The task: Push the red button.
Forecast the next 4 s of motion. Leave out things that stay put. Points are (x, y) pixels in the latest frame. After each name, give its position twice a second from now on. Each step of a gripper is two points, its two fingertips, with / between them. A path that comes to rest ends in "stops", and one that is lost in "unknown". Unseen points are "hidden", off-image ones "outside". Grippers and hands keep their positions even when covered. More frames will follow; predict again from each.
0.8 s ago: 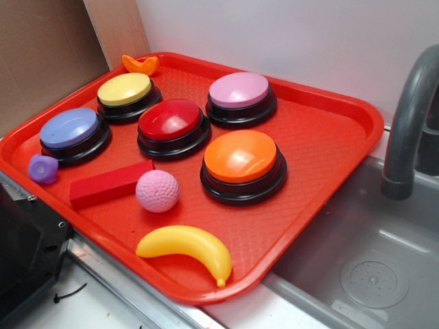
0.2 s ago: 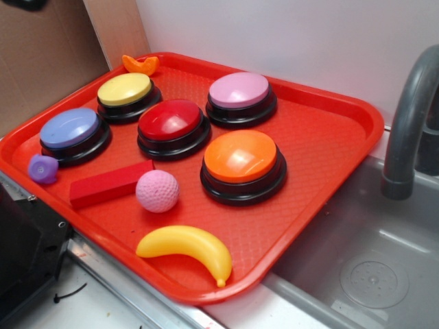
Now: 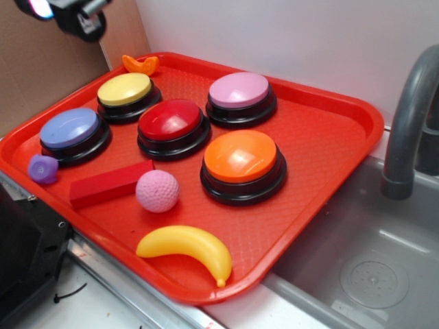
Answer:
robot's right gripper: (53, 16)/(91, 30) (115, 73)/(140, 94) (130, 81)/(154, 103) (166, 99)/(190, 122) (167, 100)/(191, 124) (157, 65)/(182, 87) (149, 43)/(175, 61) (139, 38)/(165, 55) (129, 23)/(156, 40)

